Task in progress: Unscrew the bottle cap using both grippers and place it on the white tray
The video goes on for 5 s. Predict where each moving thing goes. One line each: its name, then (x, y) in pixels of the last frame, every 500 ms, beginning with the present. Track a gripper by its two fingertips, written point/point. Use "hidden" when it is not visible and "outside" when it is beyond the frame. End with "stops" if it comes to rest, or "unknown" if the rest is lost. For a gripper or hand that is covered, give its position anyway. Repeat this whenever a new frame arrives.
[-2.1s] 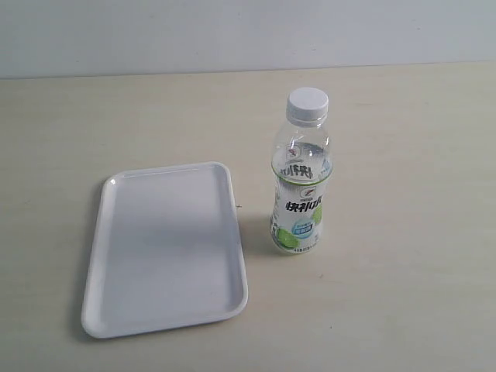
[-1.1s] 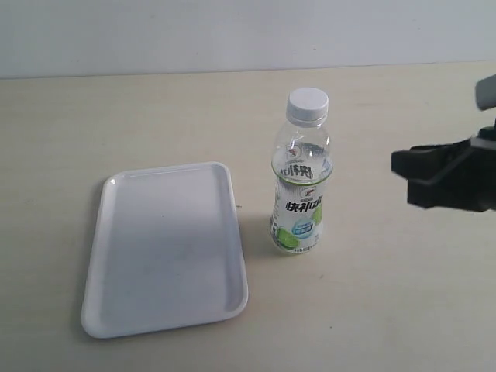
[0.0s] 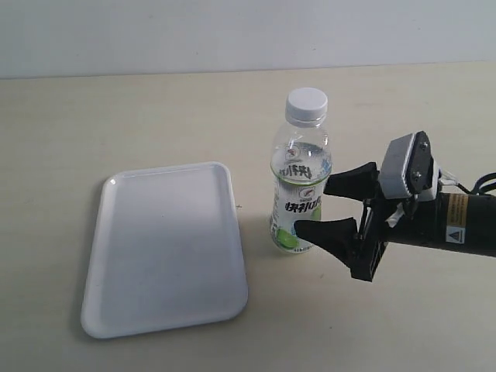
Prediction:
clear plastic bottle with white cap: (300, 172) (295, 170) (296, 168) (297, 166) (298, 163) stops
robot's left gripper: outside outside outside outside outside outside outside outside (36, 1)/(37, 2) (84, 78)/(84, 78) (140, 65)/(143, 77)
robot's right gripper: (290, 229)/(313, 186) (271, 219)/(294, 178) (267, 218)/(290, 178) (268, 211)/(286, 178) (268, 209)/(287, 176) (270, 206)/(290, 174) (271, 204)/(291, 173) (271, 204)/(292, 172) (271, 205)/(292, 173) stops

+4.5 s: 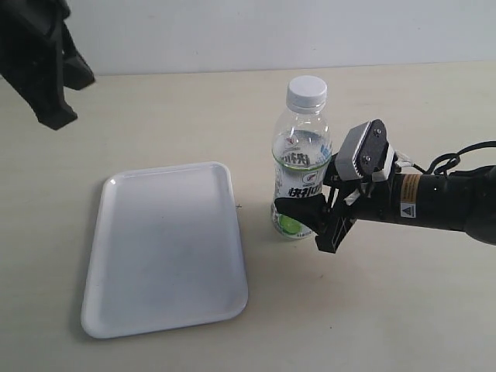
clear plastic bottle with white cap: (301, 159) (300, 160) (300, 160) (300, 160) (300, 160) (310, 158) (315, 153) (312, 152) (310, 153) (303, 156) (297, 159)
robot's left gripper: (84, 78)/(84, 78) (140, 65)/(143, 77) (199, 49)/(209, 68) (200, 37)/(227, 85) (213, 34)/(244, 75) (216, 31)/(232, 52) (216, 35)/(229, 53) (218, 14)/(232, 33) (216, 17)/(239, 55) (244, 17)/(267, 49) (271, 37)/(276, 89)
robot's right gripper: (271, 205)/(292, 173) (271, 208)/(290, 176) (271, 208)/(290, 175) (271, 209)/(290, 176) (273, 209)/(292, 175) (279, 203)/(300, 171) (286, 202)/(307, 169) (286, 199)/(306, 168) (287, 203)/(306, 172) (289, 204)/(307, 172) (276, 209)/(294, 174)

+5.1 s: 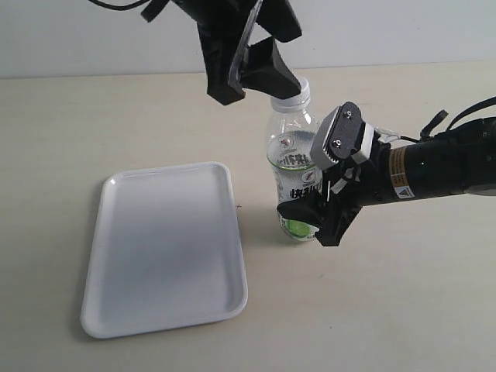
robot's left gripper: (292, 40)/(290, 96) (292, 59)/(298, 109) (284, 65)/(297, 112) (281, 66)/(301, 108) (282, 73)/(299, 106) (276, 70)/(303, 116) (274, 78)/(299, 124) (278, 68)/(305, 114) (284, 79)/(302, 108) (280, 83)/(308, 101) (275, 50)/(323, 80)

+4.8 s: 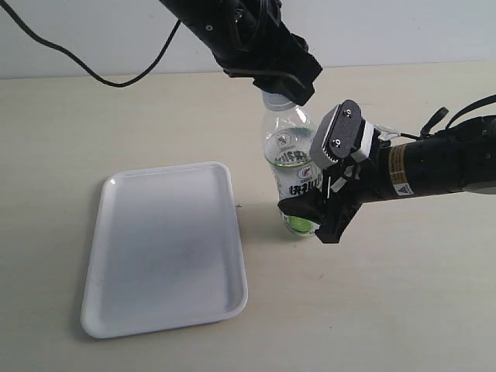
robot's left gripper: (278, 81)/(306, 98) (262, 35)/(292, 88) (267, 0)/(251, 73) (274, 18)/(256, 77) (276, 39)/(266, 93) outside/(297, 47) (283, 29)/(282, 78) (275, 16)/(280, 65) (281, 53)/(271, 100) (278, 85)/(261, 129) (287, 78)/(271, 124)
robot's right gripper: (278, 206)/(295, 170) (278, 206)/(296, 170) (283, 204)/(300, 168) (284, 203)/(301, 166) (285, 202)/(302, 165) (286, 203)/(303, 165) (289, 202)/(304, 163) stops

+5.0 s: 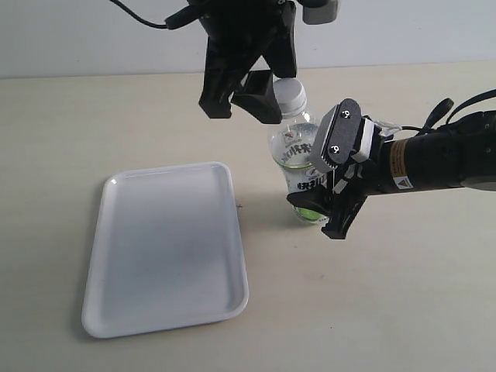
robot's left gripper: (287, 78)/(271, 124) (292, 71)/(276, 124) (293, 75)/(279, 127) (291, 82)/(280, 118) (285, 82)/(288, 116) (274, 92)/(302, 112) (274, 92)/(315, 120) (270, 46)/(279, 97) (285, 45)/(273, 101) (289, 52)/(273, 107) (288, 60)/(272, 114)

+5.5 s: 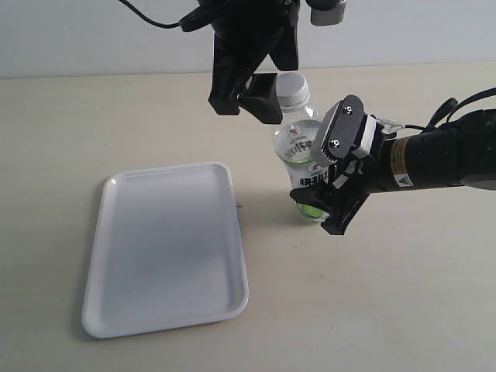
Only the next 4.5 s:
robot's left gripper: (288, 70)/(272, 122) (287, 77)/(276, 112) (289, 76)/(285, 112) (282, 82)/(304, 106) (280, 85)/(312, 98) (279, 84)/(312, 97) (278, 80)/(311, 94) (285, 70)/(329, 89) (278, 25)/(318, 53) (281, 34)/(266, 86)

